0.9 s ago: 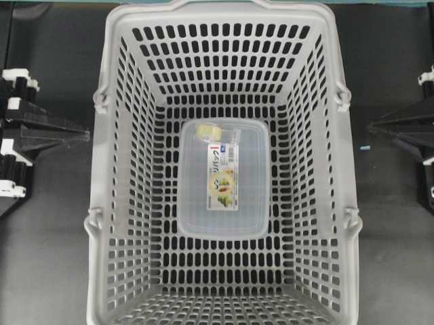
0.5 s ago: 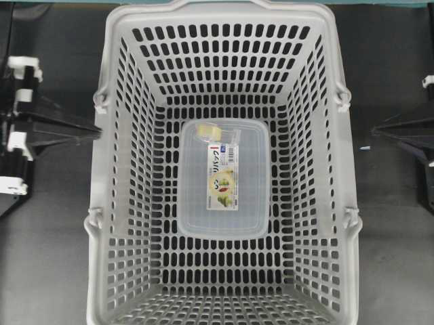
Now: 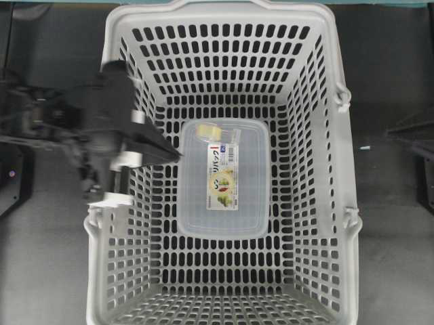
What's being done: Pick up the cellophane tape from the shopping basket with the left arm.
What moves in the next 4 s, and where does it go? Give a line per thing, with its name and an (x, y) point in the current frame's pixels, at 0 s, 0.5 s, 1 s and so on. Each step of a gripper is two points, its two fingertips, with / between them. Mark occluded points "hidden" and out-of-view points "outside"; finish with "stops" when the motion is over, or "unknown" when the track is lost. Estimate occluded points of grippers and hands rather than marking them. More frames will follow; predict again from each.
yellowish cellophane tape roll: (222, 183) (222, 183) (222, 183) (222, 183) (227, 176) (231, 166) (231, 161) stops
robot's left gripper: (180, 154)/(180, 159) (209, 156)/(207, 175) (226, 154)/(224, 203) (225, 164)/(222, 209) (228, 170)/(226, 198) (232, 142)/(230, 177) (231, 144)/(229, 178) stops
robot's right gripper: (403, 149)/(401, 127) (406, 171)/(399, 110) (413, 170)/(404, 109) stops

